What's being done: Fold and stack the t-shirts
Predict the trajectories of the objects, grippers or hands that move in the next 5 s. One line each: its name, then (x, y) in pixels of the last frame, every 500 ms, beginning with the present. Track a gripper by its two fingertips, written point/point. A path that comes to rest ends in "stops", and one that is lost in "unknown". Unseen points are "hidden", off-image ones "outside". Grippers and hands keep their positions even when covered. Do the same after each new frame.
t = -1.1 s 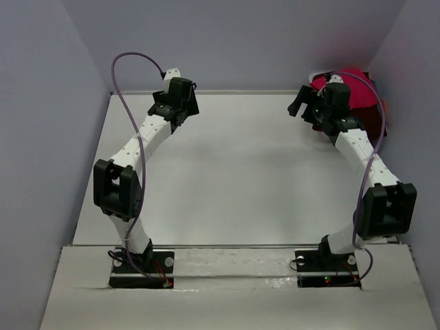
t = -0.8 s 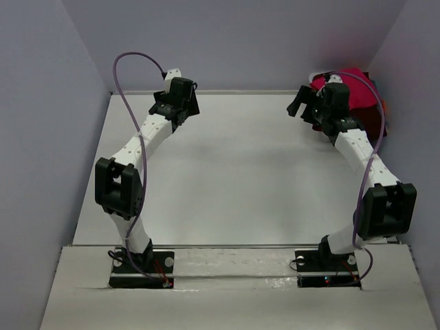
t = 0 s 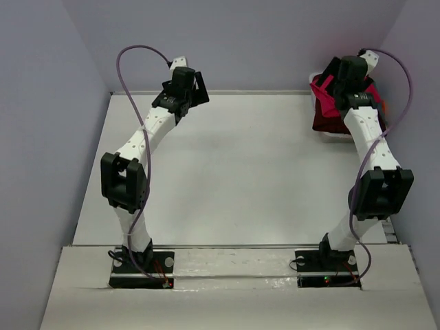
bright red t-shirt: (343, 91) (343, 91) (343, 91) (326, 99) (273, 123) (260, 137) (265, 149) (245, 162) (250, 166) (254, 166) (254, 166)
robot's left gripper: (183, 101)/(203, 95) (189, 100)/(208, 94) (192, 102)/(211, 96) (192, 103)/(211, 97) (193, 107)/(211, 102) (182, 97)/(203, 89) (164, 95)/(187, 84) (150, 96)/(173, 83) (163, 102)/(186, 91) (204, 152)/(224, 147) (216, 179)/(235, 177)
robot's right gripper: (326, 79)/(347, 92) (330, 98)/(347, 108) (342, 99)/(344, 100) (334, 100)/(334, 100) (275, 94)/(275, 94) (281, 91)/(281, 91) (233, 118)/(233, 118) (243, 105)/(243, 105) (238, 129)/(250, 127) (248, 143)/(268, 144) (267, 187)/(283, 189)

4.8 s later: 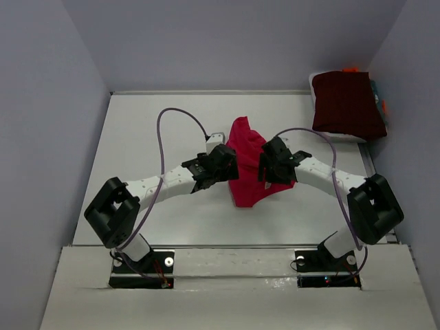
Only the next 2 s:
robot's left gripper: (215, 173)/(235, 171) (227, 191)/(245, 192) (229, 193)/(248, 195) (229, 193)/(248, 195) (233, 197)/(251, 199)
robot's right gripper: (261, 178)/(278, 180) (273, 182)/(290, 186) (287, 180)/(304, 186) (287, 178)/(301, 183) (286, 179)/(296, 183)

